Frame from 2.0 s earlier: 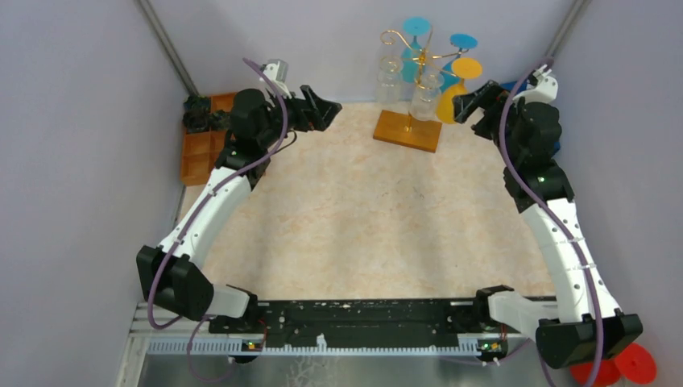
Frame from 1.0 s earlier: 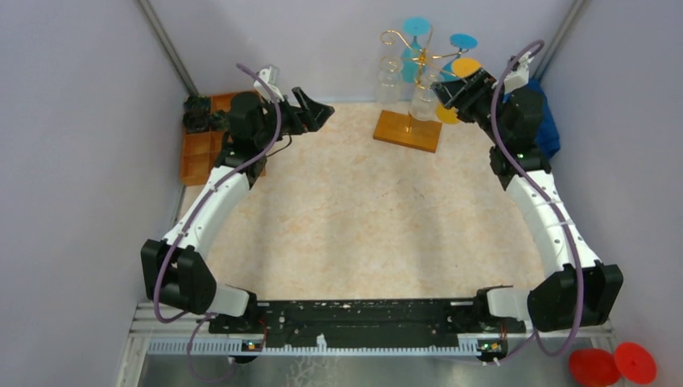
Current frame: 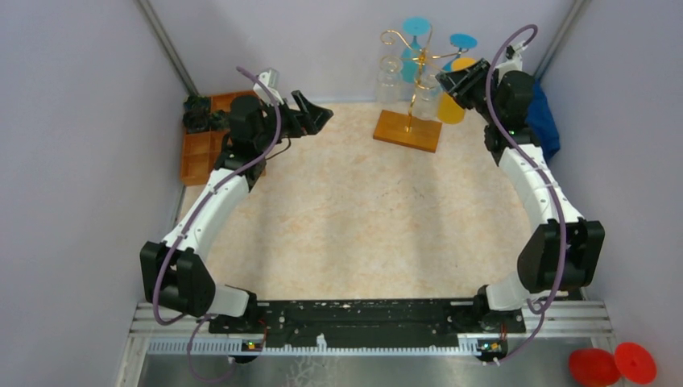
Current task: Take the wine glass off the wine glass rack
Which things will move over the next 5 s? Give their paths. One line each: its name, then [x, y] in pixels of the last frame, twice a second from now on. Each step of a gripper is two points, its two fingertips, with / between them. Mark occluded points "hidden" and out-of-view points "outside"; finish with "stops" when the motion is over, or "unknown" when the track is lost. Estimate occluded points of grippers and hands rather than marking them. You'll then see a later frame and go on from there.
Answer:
right gripper: [437, 76]/[449, 94] [430, 79]/[445, 95] [432, 79]/[445, 94] [435, 78]/[446, 92] [437, 77]/[446, 91] [437, 77]/[445, 90] [437, 76]/[445, 88] [436, 73]/[444, 86] [434, 73]/[441, 83] [429, 77]/[434, 86] [427, 79]/[431, 85]

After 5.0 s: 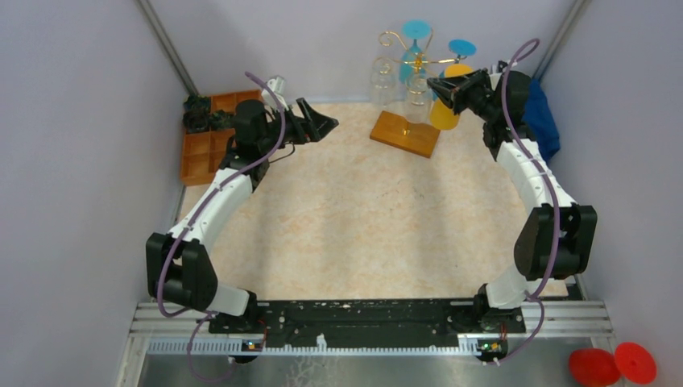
clear wine glass: [418, 99] [418, 99] [417, 100] [415, 103] [414, 102] [411, 98] [412, 96] [419, 94] [427, 96] [431, 112] [415, 132]
left gripper: [339, 123]/[301, 98] [339, 123]/[302, 98] [339, 122]/[303, 97] [341, 122]/[304, 96] [341, 122]/[305, 96] [341, 121]/[305, 95] [340, 121]/[305, 95] [340, 121]/[305, 95] [341, 122]/[306, 96] [343, 127]/[307, 102] [348, 142]/[319, 128]
right gripper: [427, 79]/[431, 86] [426, 78]/[430, 84] [425, 79]/[429, 86] [422, 83]/[425, 88] [420, 82]/[423, 86] [416, 77]/[420, 81] [417, 74]/[420, 78] [425, 71]/[428, 77] [434, 75]/[438, 80] [437, 93]/[440, 97] [423, 117]/[426, 123]

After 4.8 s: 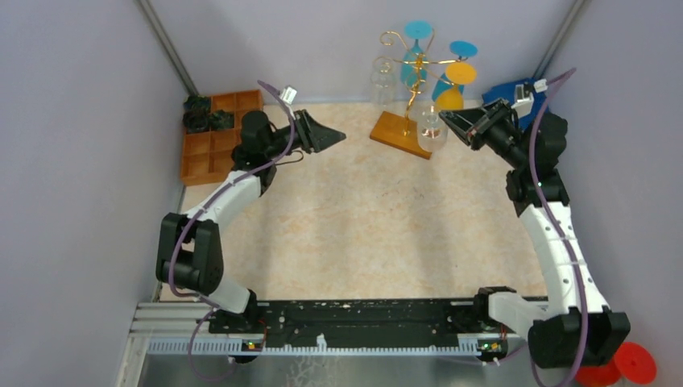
clear wine glass: [432, 128] [382, 139] [364, 143] [362, 146] [345, 144] [336, 143] [318, 125] [300, 116] [288, 142] [281, 154] [280, 154]
left gripper: [346, 136]/[306, 111] [353, 154]/[345, 160] [348, 152]/[345, 159] [344, 148]/[339, 158] [340, 146]/[338, 154] [339, 147]/[338, 154] [323, 126]/[316, 131] [309, 115]/[294, 117] [300, 140]/[282, 139] [293, 151]/[275, 149] [294, 141]/[274, 142]
right gripper: [439, 112]/[442, 118] [392, 127]/[395, 132] [375, 131]/[377, 137] [381, 139]/[384, 144] [371, 138]/[374, 144] [368, 139]/[369, 155] [396, 129]/[410, 159] [417, 124]/[442, 162] [403, 140]/[425, 168] [392, 149]/[413, 172] [384, 150]/[406, 173]

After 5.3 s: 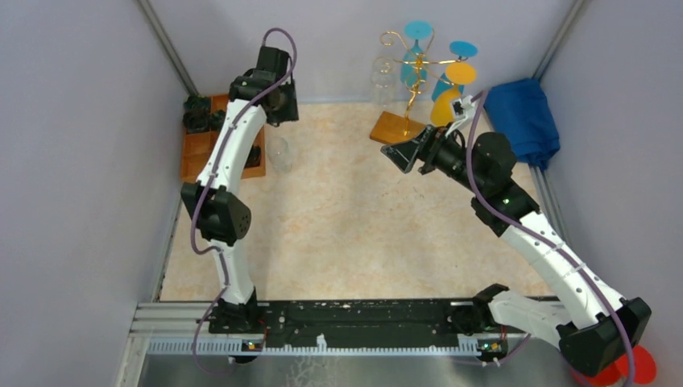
left gripper: [295, 119]/[272, 124] [364, 71]/[325, 41] [371, 55]/[328, 25] [374, 62]/[333, 31] [376, 69]/[337, 37] [376, 71]/[337, 38] [377, 71]/[338, 38] [378, 71]/[338, 39] stops
right gripper: [382, 149]/[404, 172] [404, 115]/[420, 145] [400, 113]/[415, 142] [390, 93]/[402, 115] [382, 73]/[393, 90] [388, 60]/[399, 77] [383, 62]/[395, 77] [382, 61]/[393, 75] [387, 63]/[398, 74] [387, 62]/[396, 71] [386, 59]/[394, 68]

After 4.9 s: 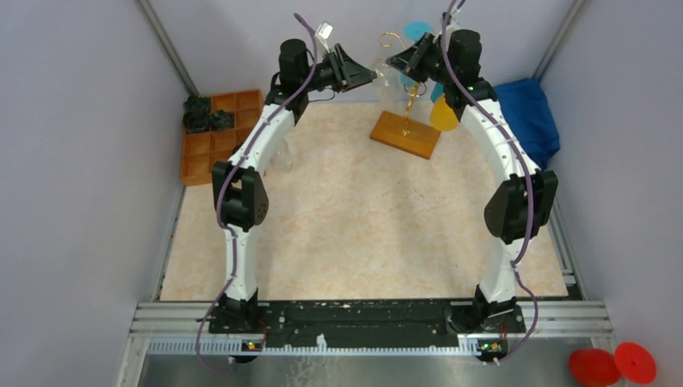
left gripper: [378, 75]/[339, 44] [377, 79]/[340, 47] [377, 75]/[340, 43] [378, 67]/[339, 36] [377, 67]/[360, 57] [376, 66]/[374, 70] [376, 65]/[374, 70] [378, 63]/[374, 69] [378, 65]/[372, 71] [375, 70]/[369, 75] [372, 74]/[366, 78]

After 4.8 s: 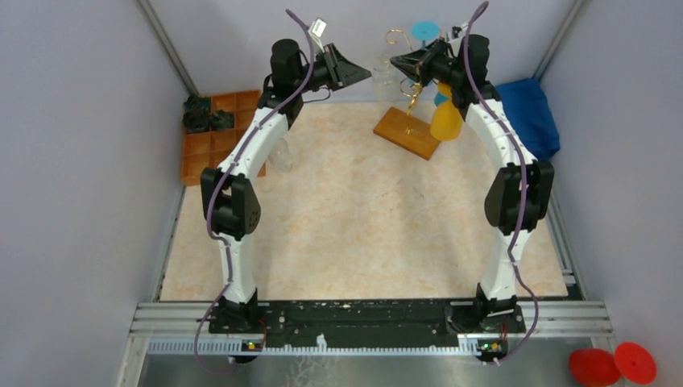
yellow wine glass: [447, 110] [446, 106] [447, 105] [451, 104] [448, 103] [446, 103] [449, 102] [450, 103] [453, 105] [455, 101] [453, 94]

